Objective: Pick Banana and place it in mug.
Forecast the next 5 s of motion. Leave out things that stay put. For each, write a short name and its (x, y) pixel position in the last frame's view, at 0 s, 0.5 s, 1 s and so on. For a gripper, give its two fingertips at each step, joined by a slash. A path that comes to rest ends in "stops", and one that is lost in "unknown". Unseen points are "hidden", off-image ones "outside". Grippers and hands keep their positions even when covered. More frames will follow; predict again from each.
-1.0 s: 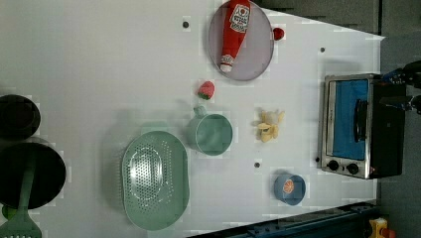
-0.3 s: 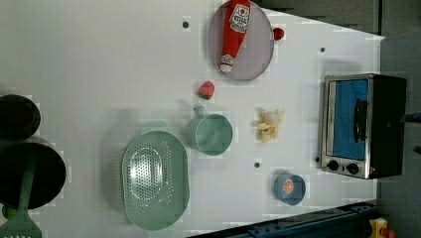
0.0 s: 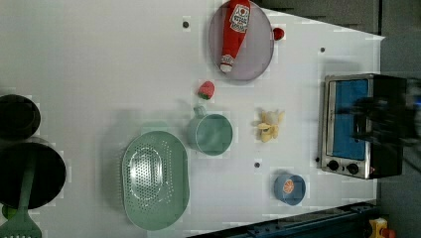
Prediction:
yellow peeled toy banana: (269, 126) (269, 126) (269, 126) (270, 126) (284, 126) (306, 127) (310, 132) (283, 144) (236, 155) (214, 162) (199, 192)
black robot gripper: (335, 112)/(351, 135) (276, 130)/(274, 135) (266, 122)/(264, 126) (265, 123)/(264, 127) (279, 123)/(278, 127) (300, 123)/(299, 127) (304, 128)/(303, 133) (278, 140)/(276, 145) (234, 151)/(231, 156) (218, 148)/(215, 153) (226, 134)/(224, 141)

